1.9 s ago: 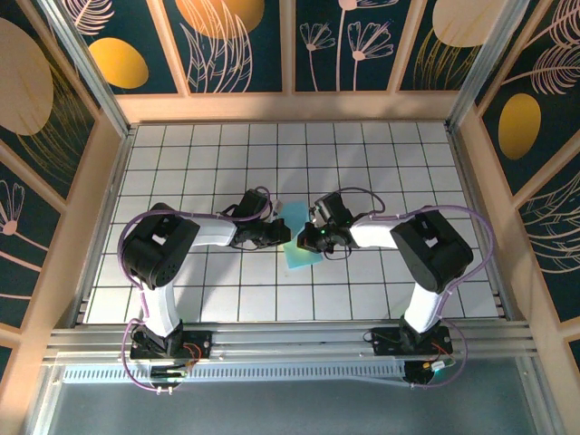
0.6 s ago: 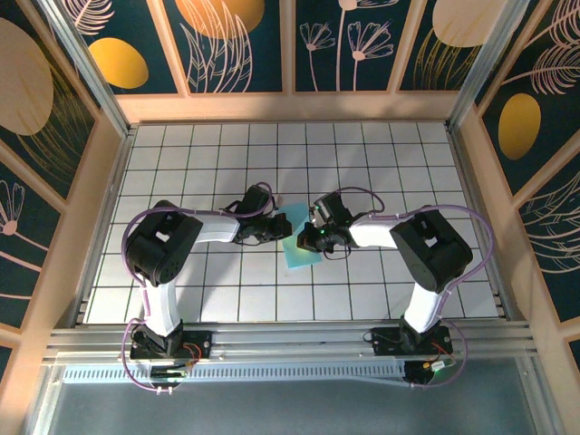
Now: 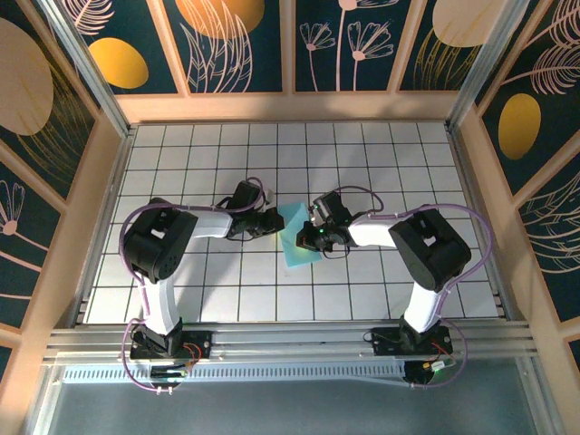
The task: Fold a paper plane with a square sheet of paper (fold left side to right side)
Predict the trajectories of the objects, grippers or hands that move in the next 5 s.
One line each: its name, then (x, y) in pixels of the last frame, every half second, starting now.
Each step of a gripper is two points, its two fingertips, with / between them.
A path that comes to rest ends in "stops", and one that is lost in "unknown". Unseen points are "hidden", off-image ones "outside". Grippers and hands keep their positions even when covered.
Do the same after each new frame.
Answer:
robot's left gripper: (282, 226)/(282, 226) (276, 217)/(276, 217) (271, 215)/(271, 215) (285, 216)/(285, 216) (285, 214)/(285, 214) (281, 211)/(281, 211) (271, 202)/(271, 202) (276, 210)/(276, 210) (286, 228)/(286, 228) stops
robot's right gripper: (298, 245)/(299, 245) (298, 245)/(298, 245) (298, 245)/(298, 245) (298, 245)/(298, 245) (298, 245)/(298, 245) (298, 245)/(298, 245) (297, 245)/(297, 245) (295, 244)/(295, 244) (294, 244)/(294, 244) (292, 238)/(298, 241) (311, 238)/(321, 243)

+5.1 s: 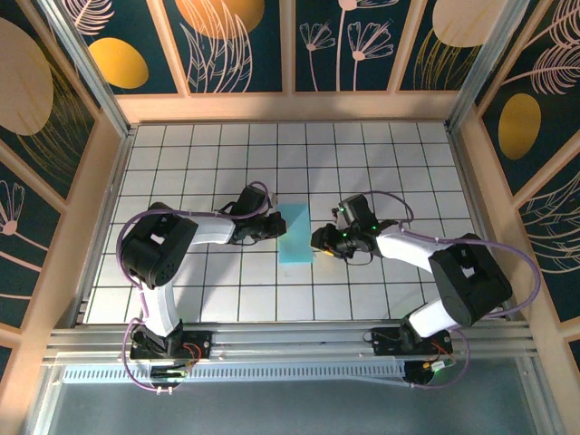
robot's left gripper: (284, 229)/(284, 229) (284, 229)/(284, 229) (284, 229)/(284, 229) (284, 229)/(284, 229) (284, 229)/(284, 229) (283, 228)/(286, 227) (279, 228)/(289, 230) (306, 246)/(320, 257) (302, 247)/(317, 260) (307, 251)/(308, 252) (311, 250)/(311, 250)
robot's right gripper: (312, 244)/(321, 249) (308, 256)/(316, 260) (304, 254)/(311, 258) (301, 242)/(308, 246) (300, 232)/(306, 236) (303, 231)/(304, 231) (303, 231)/(303, 231) (304, 232)/(304, 233) (304, 233)/(304, 233) (304, 234)/(304, 234) (310, 214)/(316, 219)

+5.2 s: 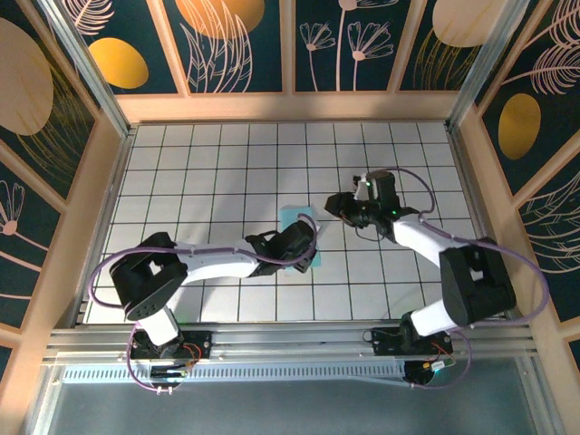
robot's left gripper: (307, 248)/(307, 248) (307, 247)/(307, 247) (306, 245)/(306, 245) (303, 243)/(303, 243) (297, 242)/(297, 242) (293, 243)/(293, 243) stops
robot's right gripper: (325, 207)/(331, 211) (325, 252)/(325, 252) (314, 256)/(314, 256) stops

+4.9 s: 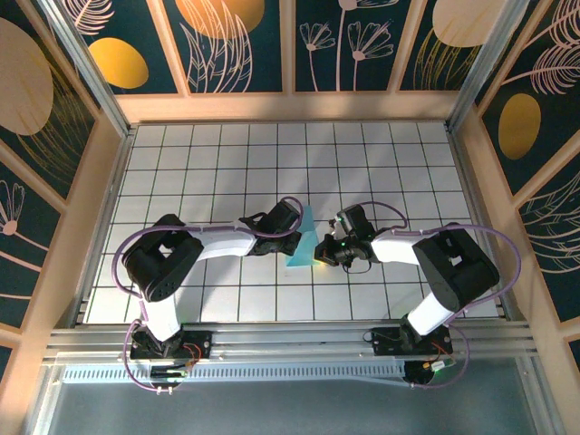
robot's right gripper: (315, 258)/(315, 258) (315, 258)/(315, 258) (315, 258)/(315, 258) (315, 258)/(315, 258) (315, 258)/(315, 258) (315, 258)/(315, 258) (315, 258)/(315, 258) (315, 258)/(315, 258) (312, 247)/(312, 247) (302, 233)/(302, 233) (302, 236)/(302, 236)

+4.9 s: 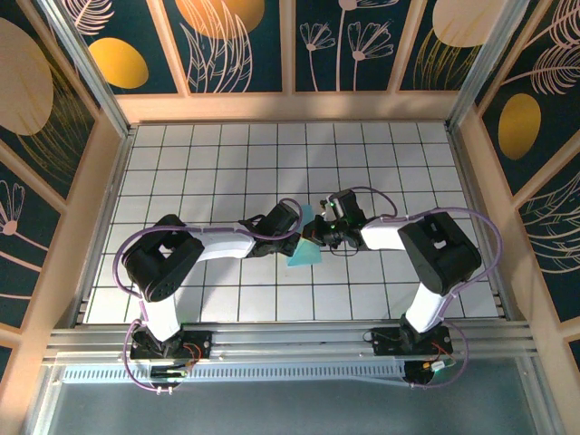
robot's left gripper: (290, 239)/(290, 239) (290, 239)/(290, 239) (286, 238)/(291, 239) (291, 235)/(293, 235) (300, 253)/(300, 253) (300, 254)/(300, 254) (299, 257)/(299, 257) (298, 259)/(298, 259) (293, 264)/(293, 264) (294, 254)/(294, 254) (292, 254)/(292, 254)

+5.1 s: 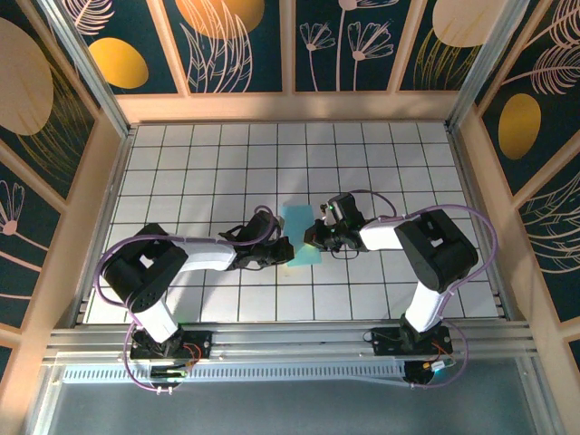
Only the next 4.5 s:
robot's right gripper: (304, 241)/(304, 241) (303, 241)/(303, 241) (297, 240)/(297, 240) (297, 248)/(297, 248) (300, 243)/(300, 243) (311, 233)/(312, 233) (329, 220)/(329, 220) (308, 231)/(308, 231) stops

